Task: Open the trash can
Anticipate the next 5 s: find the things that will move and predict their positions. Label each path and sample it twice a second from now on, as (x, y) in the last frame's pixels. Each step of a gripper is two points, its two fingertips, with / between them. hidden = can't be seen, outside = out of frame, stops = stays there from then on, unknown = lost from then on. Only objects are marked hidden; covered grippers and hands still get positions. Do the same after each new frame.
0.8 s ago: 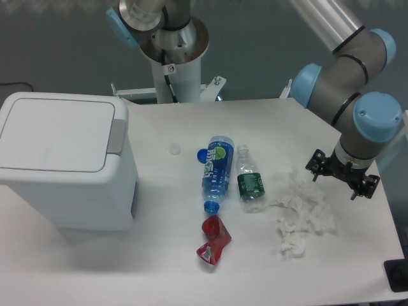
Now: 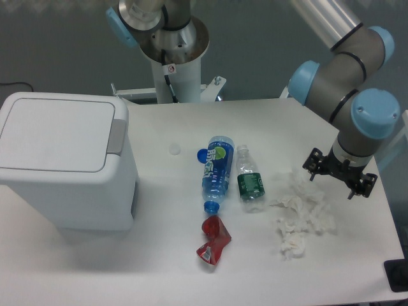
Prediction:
gripper: (348, 196)/(313, 179) (328, 178)/(289, 164) (259, 166)/(216, 154) (218, 158)/(178, 149) (174, 138)/(173, 137) (150, 135)/(150, 135) (137, 140)/(137, 140) (120, 141)/(120, 141) stops

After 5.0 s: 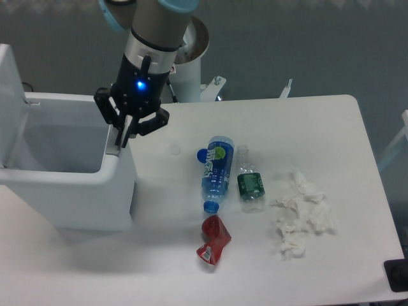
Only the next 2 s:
gripper: (121, 143)/(120, 143) (176, 152)/(132, 139) (247, 147)/(202, 137) (264, 167)/(224, 151) (292, 184)/(258, 164)

